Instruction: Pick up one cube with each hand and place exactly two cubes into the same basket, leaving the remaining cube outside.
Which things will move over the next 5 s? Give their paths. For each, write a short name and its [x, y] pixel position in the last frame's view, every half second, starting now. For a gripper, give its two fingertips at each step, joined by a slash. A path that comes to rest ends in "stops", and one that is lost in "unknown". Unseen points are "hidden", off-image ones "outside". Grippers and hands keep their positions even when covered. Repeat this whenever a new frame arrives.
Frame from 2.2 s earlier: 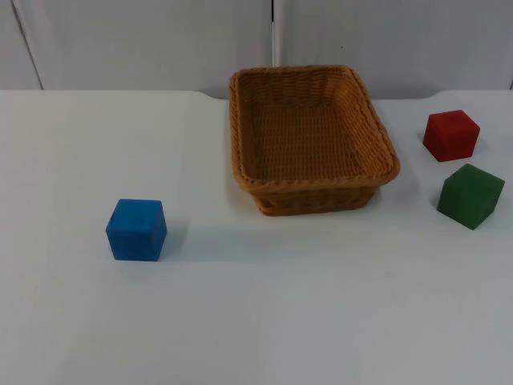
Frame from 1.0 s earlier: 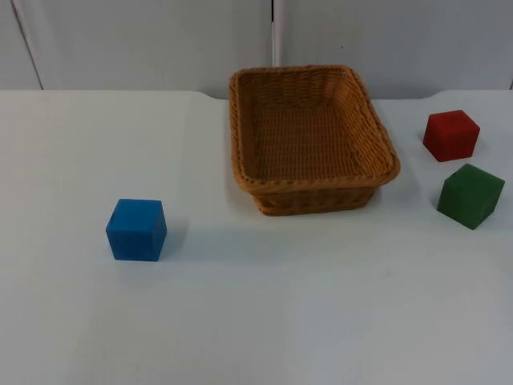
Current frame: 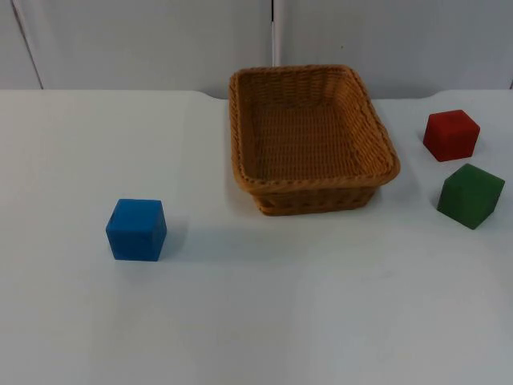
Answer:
blue cube: [136, 229] [136, 229] [136, 229] [136, 229] [136, 229] [136, 229] [136, 229] [136, 229] [136, 229] [135, 229] [128, 200]
green cube: [471, 196] [471, 196] [471, 196] [471, 196] [471, 196] [471, 196] [471, 196] [471, 196] [469, 196] [468, 196] [475, 161]
robot's left gripper: outside outside outside outside [39, 103]/[115, 95] [76, 154]/[147, 149] [96, 190]/[164, 187] [110, 217]/[174, 213] [109, 235]/[173, 233] [111, 241]/[170, 240] [123, 230]/[157, 230]
robot's right gripper: outside outside outside outside outside [504, 133]/outside [473, 154]/outside [457, 205]/[498, 177] [447, 216]/[488, 188] [449, 225]/[481, 203] [459, 197]/[481, 182]

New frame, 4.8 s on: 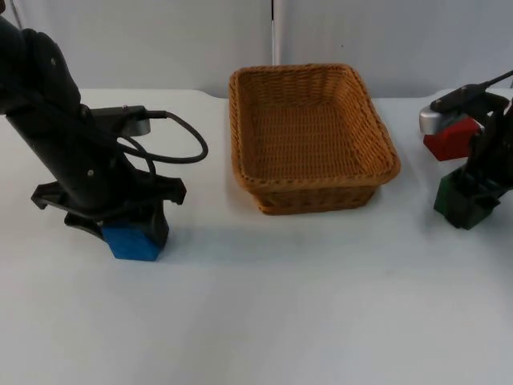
blue cube: [135, 229] [118, 156] [101, 82] [96, 66] [98, 67] [136, 73] [195, 82] [253, 91] [279, 107] [285, 141] [285, 150]
green cube: [467, 197] [487, 108] [507, 20] [511, 2] [509, 1] [472, 9] [412, 22] [353, 35] [331, 64] [321, 76] [309, 95]
robot's left gripper: [123, 241]/[157, 240] [118, 189]/[154, 187] [93, 95]/[133, 93] [85, 80]/[126, 77] [85, 79]/[126, 77] [133, 91]/[172, 91] [194, 87]/[230, 90] [242, 97]/[275, 104] [279, 99]/[310, 111] [278, 140]/[306, 153] [278, 142]/[305, 157]
robot's right gripper: [455, 221]/[476, 206] [475, 127]/[499, 111] outside outside outside [470, 21]/[501, 7] [396, 33]/[424, 26] [336, 51]/[361, 45] [315, 90]/[339, 86] [306, 78]/[331, 77] [295, 106]/[319, 103]

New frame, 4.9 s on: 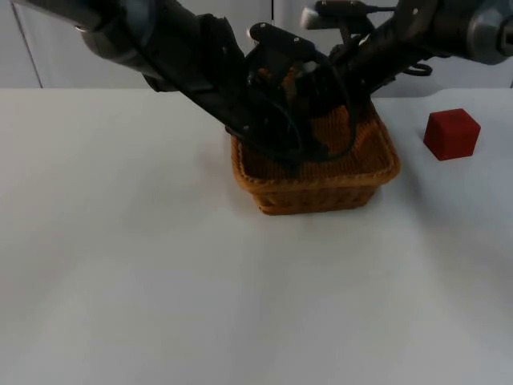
green cube: [310, 94] [304, 99] stops
robot's left gripper: [278, 142]/[305, 157] [273, 146]/[309, 164] [272, 132]/[313, 153] [273, 10]/[322, 30] outside/[320, 6] outside outside outside outside outside outside
robot's right gripper: [295, 107]/[319, 105] [295, 105]/[319, 102] [288, 67]/[324, 64] outside outside outside outside outside outside outside outside

